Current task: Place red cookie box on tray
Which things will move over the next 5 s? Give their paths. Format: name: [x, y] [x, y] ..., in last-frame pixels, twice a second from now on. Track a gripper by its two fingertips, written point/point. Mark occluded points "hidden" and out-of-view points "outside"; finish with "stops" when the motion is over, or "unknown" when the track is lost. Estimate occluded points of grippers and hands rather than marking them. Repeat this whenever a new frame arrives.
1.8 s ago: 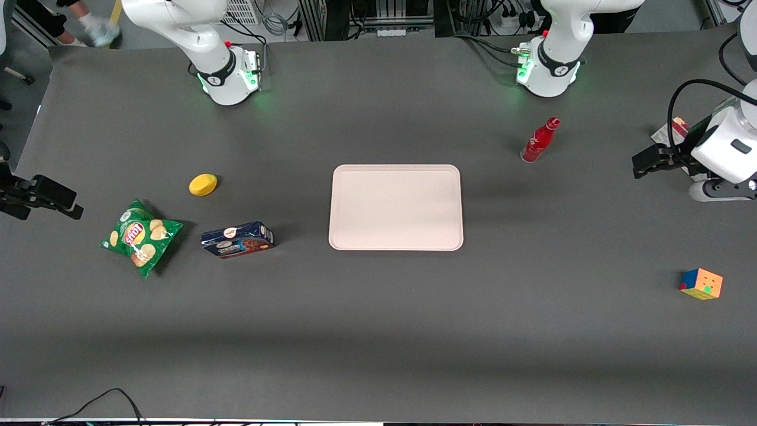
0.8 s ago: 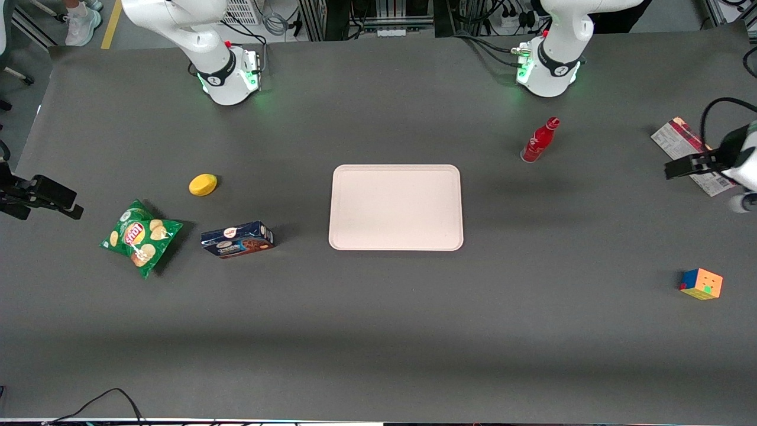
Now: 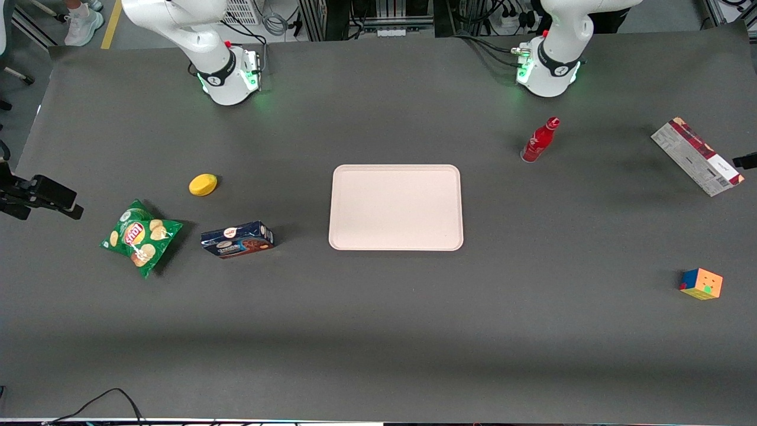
red cookie box: [697, 156] [697, 156] [697, 156] [697, 156] [697, 156] [697, 156] [697, 156] [703, 159] [721, 169] hidden [755, 144]
right gripper: [735, 166]/[733, 160] [721, 161]/[721, 154] [708, 155]/[709, 149] [696, 153]/[699, 146] [688, 156]/[692, 148] [684, 156]/[690, 148] [685, 155]/[691, 147] [695, 159]/[701, 151] [716, 168]/[724, 159] outside outside

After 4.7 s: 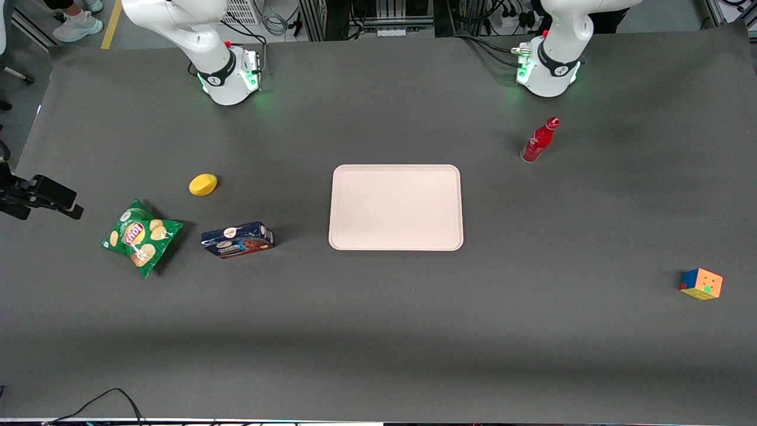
red cookie box: hidden [750, 145] [647, 157] [544, 169] [495, 178] [447, 188] [435, 198] stops
right gripper: outside outside outside [531, 163]/[550, 162] [485, 173]/[503, 172] [438, 183]/[455, 183] [428, 193]/[445, 193] [429, 202]/[446, 202] [429, 206]/[446, 206] [429, 206]/[449, 205] [451, 202]/[476, 201]

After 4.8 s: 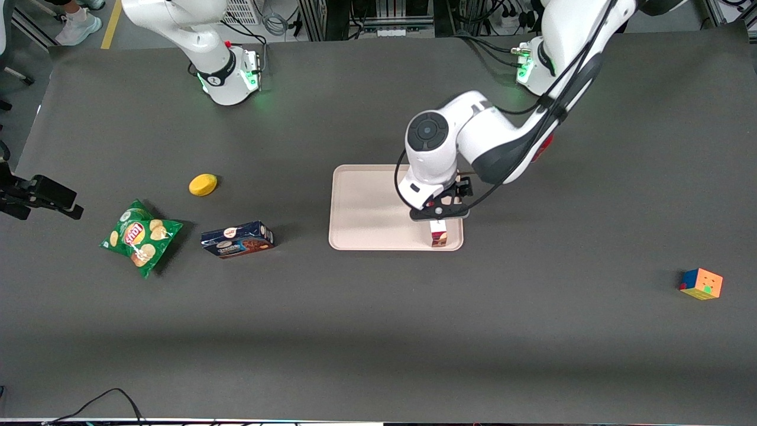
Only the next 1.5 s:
right gripper: [428, 206]/[452, 205] [504, 194]/[532, 194] [594, 194]/[590, 179] [608, 188]/[603, 170]

